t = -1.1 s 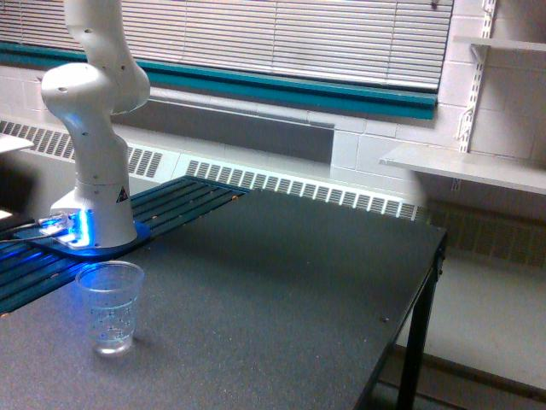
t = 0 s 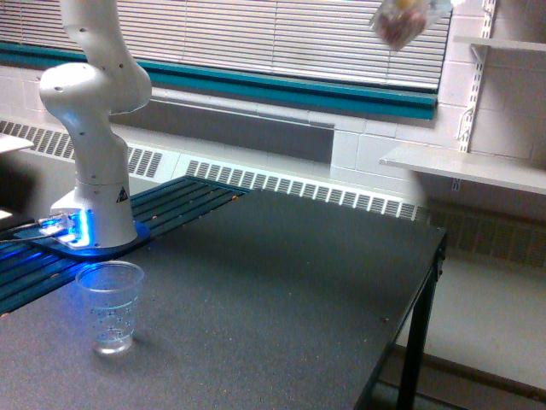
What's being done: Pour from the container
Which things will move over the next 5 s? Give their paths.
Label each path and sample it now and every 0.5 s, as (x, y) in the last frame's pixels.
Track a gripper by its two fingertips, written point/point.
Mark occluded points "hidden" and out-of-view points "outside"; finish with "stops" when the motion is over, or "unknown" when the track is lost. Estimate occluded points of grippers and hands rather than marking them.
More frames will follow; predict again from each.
plain clear plastic cup: (413, 10) (382, 60) (336, 89) (293, 120) (257, 150) (230, 174) (199, 188) (172, 198) (150, 213) (132, 222) (115, 226)
red and white wrapped candies: (398, 27) (361, 84) (316, 113) (273, 142) (237, 167) (213, 182) (187, 193) (164, 199) (147, 210) (132, 217) (120, 220)
gripper: (421, 15)/(423, 15) (379, 80)/(381, 80) (328, 113)/(331, 113) (287, 142)/(290, 142) (248, 170)/(252, 171) (223, 188)/(228, 189) (191, 200)/(196, 201) (167, 205)/(172, 206) (147, 219)/(152, 220) (135, 226)/(139, 228) (119, 227)/(123, 229)

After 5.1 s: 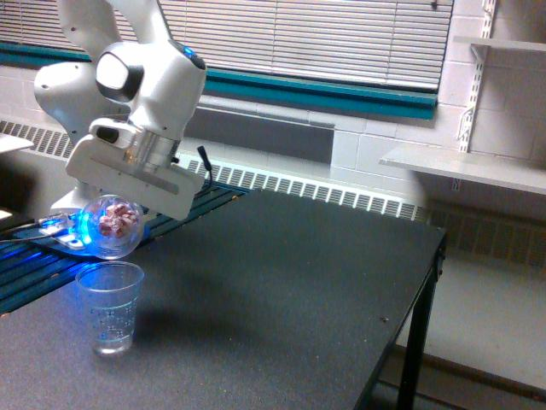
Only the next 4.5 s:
plain clear plastic cup: (112, 227) (106, 239) (105, 243) (105, 246) (104, 247) (100, 244) (96, 246) (101, 247) (109, 247) (113, 245)
patterned clear plastic cup: (111, 307) (111, 307) (111, 308) (112, 308) (112, 309) (112, 309) (111, 311) (109, 315) (106, 321) (106, 321)
red and white wrapped candies: (118, 220) (113, 232) (113, 238) (113, 244) (113, 246) (110, 242) (103, 255) (104, 299) (107, 348) (107, 348)
gripper: (115, 227)/(120, 229) (110, 237)/(115, 239) (110, 250)/(115, 252) (108, 250)/(113, 252) (108, 247)/(113, 249) (104, 243)/(110, 245) (97, 243)/(102, 245) (97, 246)/(103, 247) (107, 245)/(112, 246) (111, 244)/(116, 245)

